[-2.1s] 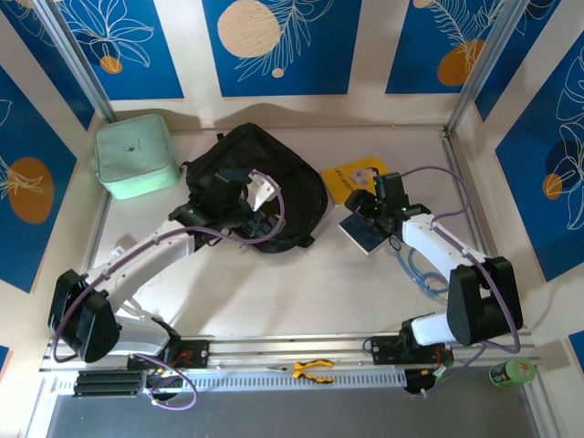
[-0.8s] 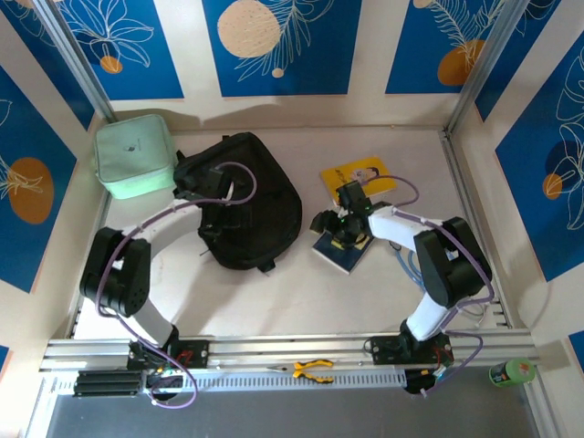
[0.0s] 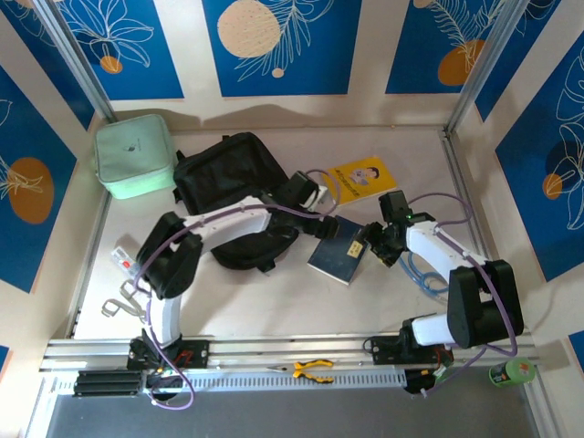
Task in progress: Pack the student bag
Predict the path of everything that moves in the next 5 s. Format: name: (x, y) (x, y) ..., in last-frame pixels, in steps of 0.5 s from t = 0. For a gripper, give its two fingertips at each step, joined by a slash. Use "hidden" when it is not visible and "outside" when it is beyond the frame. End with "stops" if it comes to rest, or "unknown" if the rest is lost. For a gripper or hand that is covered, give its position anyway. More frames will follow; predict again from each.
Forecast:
dark blue book: (341, 249) (341, 250) (339, 249) (337, 249) (341, 243) (342, 228) (325, 211) (306, 202) (297, 185) (269, 160) (267, 155)
robot's left gripper: (308, 224)/(332, 231) (315, 237)/(334, 244) (314, 242)/(329, 248) (315, 242)/(327, 248) (312, 238)/(327, 246) (299, 190)/(322, 196) (286, 200)/(307, 195) (289, 193)/(297, 189) (281, 177)/(282, 177) (253, 160)/(254, 159) (249, 158)/(249, 157)
robot's right gripper: (362, 243)/(379, 257) (357, 249)/(371, 259) (357, 252)/(365, 258) (354, 247)/(360, 251) (358, 247)/(359, 248) (362, 225)/(363, 225) (341, 208)/(341, 208) (329, 201)/(329, 201) (323, 184)/(335, 197) (302, 177)/(309, 202) (283, 167)/(283, 185)

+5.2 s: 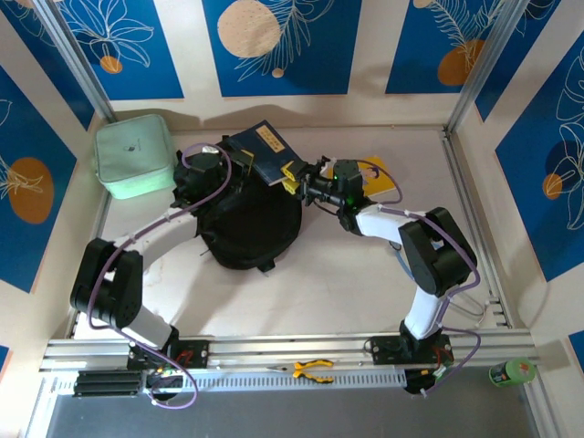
black backpack: (240, 201) (240, 201) (240, 201) (240, 201) (240, 201) (240, 201) (241, 201) (244, 201) (250, 198) stops
dark blue book: (266, 153) (282, 159) (309, 164) (320, 171) (324, 171) (326, 172) (330, 172) (342, 175) (326, 195) (292, 208) (271, 203)
robot's left gripper: (250, 157)/(250, 156) (246, 184)/(256, 165) (251, 214)/(279, 224) (230, 234)/(245, 258) (242, 243)/(247, 255) (243, 243)/(248, 258) (245, 246)/(247, 253) (245, 219)/(246, 220) (246, 191)/(246, 192) (252, 189)/(253, 190) (257, 191)/(257, 191)
robot's right gripper: (284, 168)/(284, 177) (294, 174)/(294, 175) (328, 174)/(328, 175) (334, 181)/(335, 182) (338, 181)/(339, 183) (340, 183)/(341, 184) (343, 183)/(343, 184) (359, 186)/(359, 187) (341, 211)/(341, 212) (308, 208)/(309, 209) (287, 210)/(288, 211)

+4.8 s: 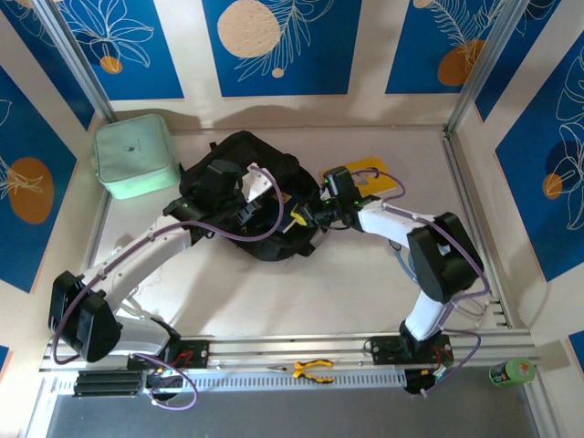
dark blue book: (277, 206) (262, 198) hidden hidden hidden hidden hidden hidden hidden hidden hidden
yellow book with cartoon cover: (359, 181) (359, 181) (359, 181) (359, 181) (359, 181) (359, 183) (357, 200) (352, 230) (350, 240) (349, 245) (351, 255)
robot's left gripper: (255, 190)/(256, 191) (258, 188)/(258, 188) (260, 187)/(260, 187) (260, 211)/(261, 211) (233, 207)/(261, 225) (231, 195)/(263, 198) (239, 185)/(271, 187) (259, 187)/(288, 191) (291, 195)/(318, 201) (311, 210)/(335, 215) (330, 231)/(346, 235)
robot's right gripper: (295, 214)/(296, 216) (279, 202)/(280, 204) (277, 195)/(284, 206) (331, 185)/(343, 201) (330, 164)/(345, 177) (322, 169)/(335, 180) (331, 204)/(345, 214) (329, 242)/(344, 253) (347, 211)/(362, 221) (345, 233)/(361, 243) (367, 242)/(380, 251)

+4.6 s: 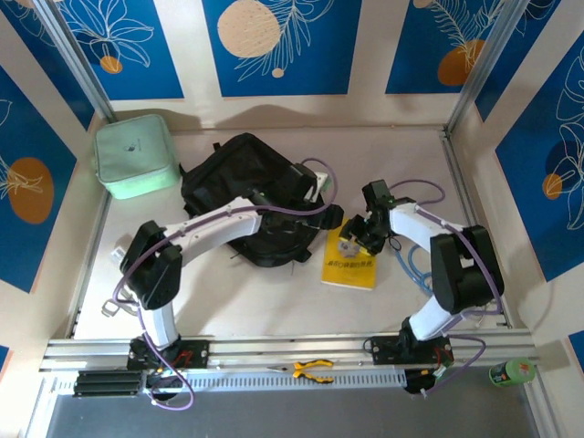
yellow book with cartoon cover: (350, 253) (351, 256) (351, 259) (352, 256) (353, 252) (349, 242) (331, 207) (290, 195) (293, 198) (294, 196) (288, 184)
robot's left gripper: (316, 213)/(339, 219) (330, 232)/(346, 237) (328, 243)/(342, 250) (329, 246)/(340, 253) (329, 246)/(340, 253) (329, 217)/(349, 225) (272, 201)/(296, 195) (268, 197)/(287, 184) (273, 197)/(287, 188) (273, 191)/(277, 189) (272, 181)/(273, 181)
robot's right gripper: (346, 240)/(362, 249) (371, 247)/(383, 255) (369, 256)/(380, 263) (365, 256)/(376, 264) (370, 257)/(371, 258) (369, 235)/(370, 236) (349, 206)/(349, 206) (311, 189)/(311, 189) (311, 188)/(311, 188) (318, 196)/(318, 196) (316, 188)/(327, 198)

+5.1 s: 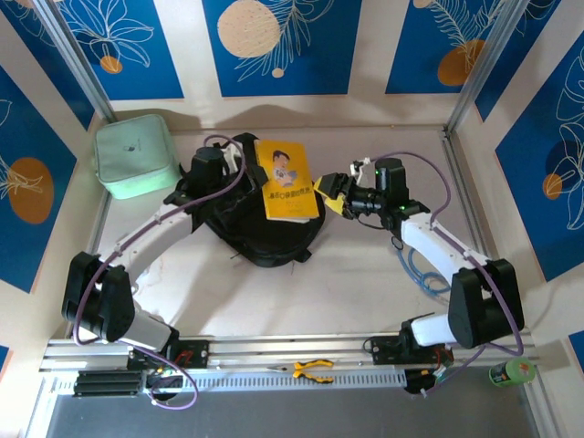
yellow book with cartoon cover: (287, 181) (274, 144) (273, 139) (274, 144) (294, 152) (326, 161) (344, 173) (349, 177) (352, 177) (354, 178) (366, 185)
robot's left gripper: (267, 176)/(268, 175) (254, 147)/(255, 145) (254, 141)/(254, 140) (253, 148)/(254, 147) (241, 182)/(251, 172) (258, 189)/(280, 195) (267, 231)/(281, 250) (278, 240)/(286, 254) (284, 246)/(286, 250) (282, 233)/(282, 233) (268, 206)/(269, 206)
robot's right gripper: (315, 187)/(326, 200) (288, 172)/(292, 194) (286, 156)/(284, 171) (290, 155)/(290, 158) (310, 171)/(311, 172) (341, 178)/(343, 179) (356, 188)/(357, 189) (360, 192)/(362, 193) (363, 192)/(364, 193) (364, 193)/(366, 194) (378, 199)/(379, 201)

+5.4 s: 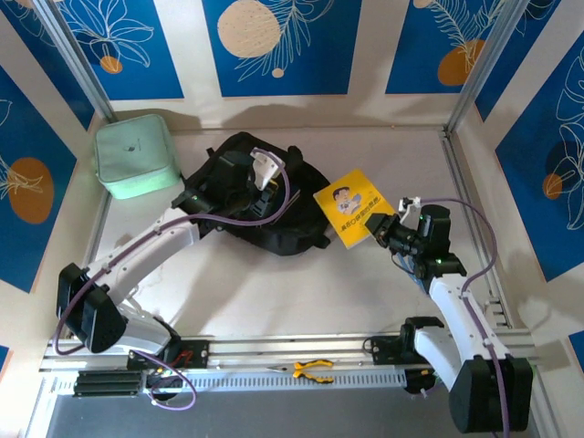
yellow book with cartoon cover: (354, 208) (321, 203) (290, 196) (277, 189) (272, 188) (268, 186) (266, 186) (267, 188) hidden hidden hidden
robot's left gripper: (272, 184)/(273, 184) (278, 187)/(278, 188) (277, 188)/(278, 189) (277, 188)/(277, 188) (277, 188)/(277, 188) (278, 189)/(278, 189) (279, 191)/(280, 191) (286, 196)/(302, 209) (232, 206)/(256, 204) (216, 235)/(225, 224) (226, 223)/(229, 217)
robot's right gripper: (364, 219)/(365, 221) (333, 211)/(335, 214) (300, 201)/(302, 203) (286, 194)/(288, 196) (297, 197)/(306, 205) (291, 202)/(293, 204) (294, 200)/(299, 204) (340, 182)/(350, 194) (334, 187)/(354, 200) (326, 183)/(346, 195) (325, 185)/(345, 196)

